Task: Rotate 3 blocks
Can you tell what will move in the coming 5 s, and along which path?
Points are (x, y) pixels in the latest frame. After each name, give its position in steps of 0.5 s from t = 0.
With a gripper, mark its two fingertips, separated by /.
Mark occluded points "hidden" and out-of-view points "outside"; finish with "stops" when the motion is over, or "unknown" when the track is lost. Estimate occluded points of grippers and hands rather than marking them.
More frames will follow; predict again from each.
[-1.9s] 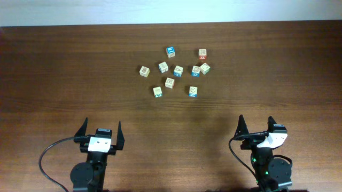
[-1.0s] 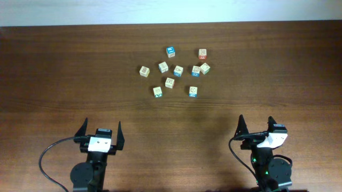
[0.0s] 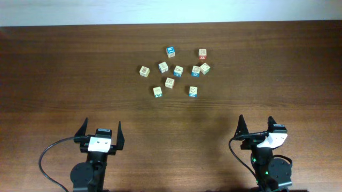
wooden block with blue side: (193, 92) (193, 92) (193, 92) (193, 92) (193, 92) (194, 97) (197, 105) (198, 107) (199, 109) stops
wooden block with green side: (158, 92) (158, 92) (158, 92) (158, 92) (158, 92) (158, 92) (158, 92) hidden hidden hidden (188, 110)
robot's left gripper: (88, 119)/(118, 122) (88, 119)/(118, 122) (87, 117)/(117, 120) (89, 71)/(119, 78) (94, 83)/(121, 81) (87, 83)/(114, 78) (87, 83)/(114, 78) (86, 82)/(113, 78) (63, 89)/(89, 77) stops
robot's right gripper: (242, 116)/(268, 117) (242, 116)/(268, 117) (243, 114)/(271, 115) (229, 85)/(258, 81) (186, 83)/(202, 86) (193, 90)/(200, 91) (196, 106)/(201, 106) (175, 79)/(187, 77) (153, 92)/(161, 90) (182, 107)/(188, 107) (179, 102)/(189, 101)

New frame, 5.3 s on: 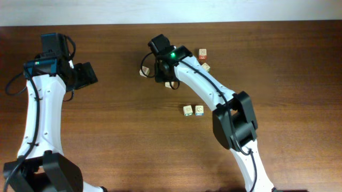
wooden block with blue side: (199, 110) (199, 110) (199, 110) (199, 110) hidden hidden hidden (203, 109) (191, 111) (188, 111) (187, 111)
wooden block with green side: (188, 110) (188, 111) (189, 112) (190, 112) hidden hidden hidden (194, 110) (183, 111) (180, 111) (180, 113)
wooden block with red markings: (169, 83) (173, 93) (180, 110) (180, 111) hidden hidden hidden (180, 111) (174, 111) (171, 112) (173, 116)
robot's left gripper: (65, 89)/(91, 77) (65, 89)/(91, 77) (65, 89)/(91, 77) (76, 88)/(102, 78) (101, 84)/(124, 78) (105, 84)/(128, 78) (105, 84)/(128, 78) (110, 84)/(133, 79) (110, 87)/(133, 82) (74, 87)/(98, 76) (70, 89)/(93, 77)
robot's right gripper: (160, 76)/(172, 75) (168, 84)/(175, 84) (175, 110)/(184, 109) (176, 75)/(191, 72) (198, 123)/(199, 123) (186, 118)/(186, 118) (182, 103)/(182, 103) (210, 106)/(210, 106) (193, 110)/(194, 110) (163, 106)/(166, 104) (162, 109)/(163, 109)

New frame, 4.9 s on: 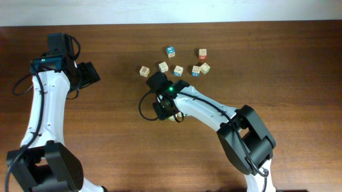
wooden block with blue side: (187, 111) hidden hidden hidden (186, 112) (179, 114) stops
wooden block with green side: (180, 113) hidden hidden hidden (178, 112) (172, 113) stops
wooden block with red markings: (173, 116) hidden hidden hidden (170, 113) (164, 113) stops
robot's left gripper: (70, 89)/(93, 77) (70, 90)/(94, 78) (70, 91)/(94, 79) (87, 90)/(110, 81) (116, 93)/(137, 88) (119, 93)/(136, 89) (150, 93)/(150, 93) (155, 108)/(155, 108) (158, 108)/(158, 108) stops
robot's right gripper: (165, 112)/(166, 111) (171, 125)/(171, 125) (173, 119)/(174, 119) (182, 104)/(183, 104) (196, 108)/(196, 108) (187, 113)/(187, 113) (204, 102)/(204, 102) (191, 111)/(191, 111) (187, 115)/(187, 115) stops

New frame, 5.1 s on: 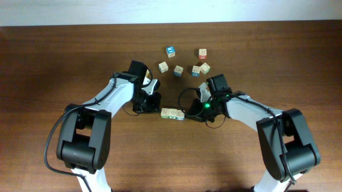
wooden block with blue side: (181, 115) (180, 113) (177, 112) (172, 110) (167, 109) stops
wooden block with green side: (173, 114) (172, 113) (169, 111) stops
robot's left gripper: (160, 110)/(160, 110) (160, 110)/(160, 110) (158, 111)/(158, 111) (156, 111)/(156, 111) (161, 112)/(161, 112) (143, 102)/(143, 102) (143, 102)/(143, 102) (122, 72)/(123, 72) (85, 91)/(118, 89) stops
robot's right gripper: (186, 116)/(186, 116) (185, 115)/(185, 115) (181, 113)/(181, 113) (175, 110)/(175, 110) (165, 110)/(165, 110) (166, 109)/(166, 109) (164, 107)/(167, 108) (177, 102)/(192, 100) (240, 124)/(274, 121) (253, 115)/(286, 114) (242, 117)/(270, 116)

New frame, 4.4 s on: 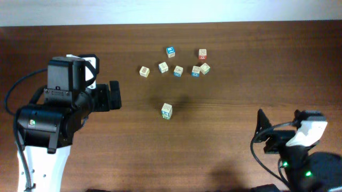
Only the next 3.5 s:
robot's left gripper: (85, 91)/(118, 89) (85, 91)/(118, 89) (84, 92)/(117, 89) (76, 112)/(110, 114) (86, 119)/(115, 122) stops
robot's right gripper: (259, 113)/(293, 112) (242, 117)/(271, 116) stops

